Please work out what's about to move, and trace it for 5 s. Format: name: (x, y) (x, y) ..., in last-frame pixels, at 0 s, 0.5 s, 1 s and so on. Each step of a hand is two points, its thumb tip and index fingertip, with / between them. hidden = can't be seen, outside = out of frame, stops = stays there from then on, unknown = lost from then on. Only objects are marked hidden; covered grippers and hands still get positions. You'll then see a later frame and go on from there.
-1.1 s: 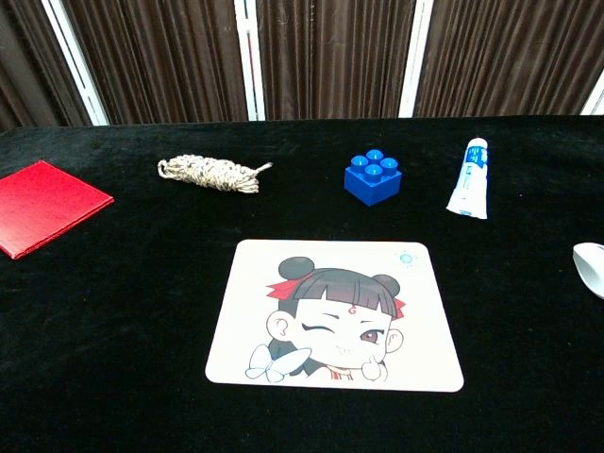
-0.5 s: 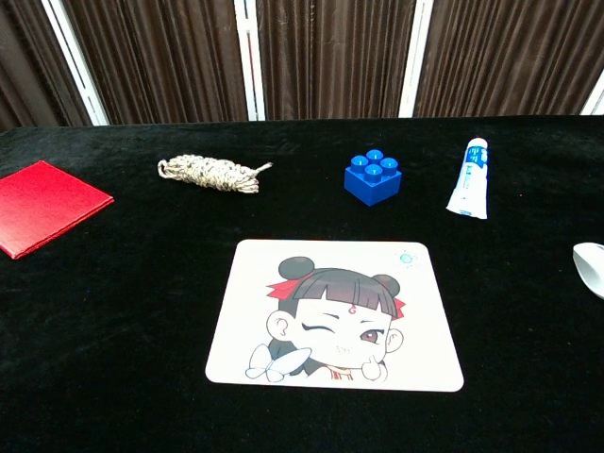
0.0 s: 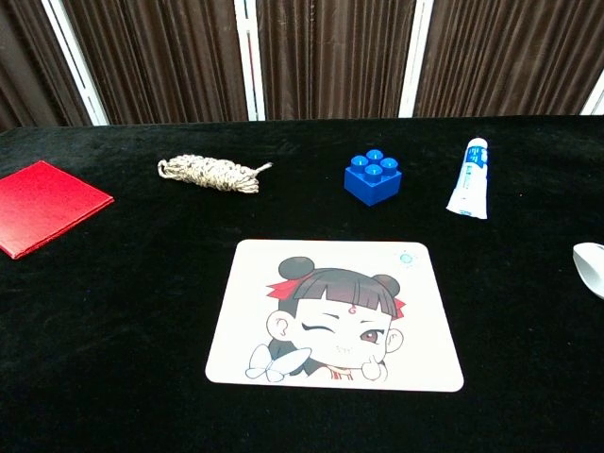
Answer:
white computer mouse: (602, 271) (602, 271) (602, 271) (602, 271) (602, 271) (592, 268) (575, 262) (568, 259) (566, 257) (565, 257) (561, 248)
right robot hand: outside outside outside outside outside outside (595, 278)/(570, 177) (574, 276)/(547, 190) (562, 279)/(541, 221) (554, 283)/(540, 240) (546, 276)/(535, 231)

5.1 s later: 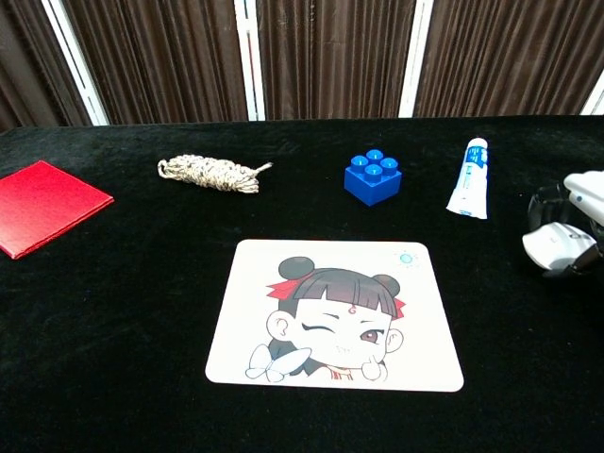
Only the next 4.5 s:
white computer mouse: (560, 246) (512, 221) (416, 223) (369, 253) (350, 280) (352, 299) stops
right robot hand: (545, 275)/(534, 229) (501, 254)/(484, 202) (412, 260)/(391, 206) (361, 293)/(340, 242) (350, 321)/(320, 273) (353, 339)/(321, 293) (378, 344)/(326, 283) (429, 323)/(366, 245) (478, 287)/(422, 201) outside

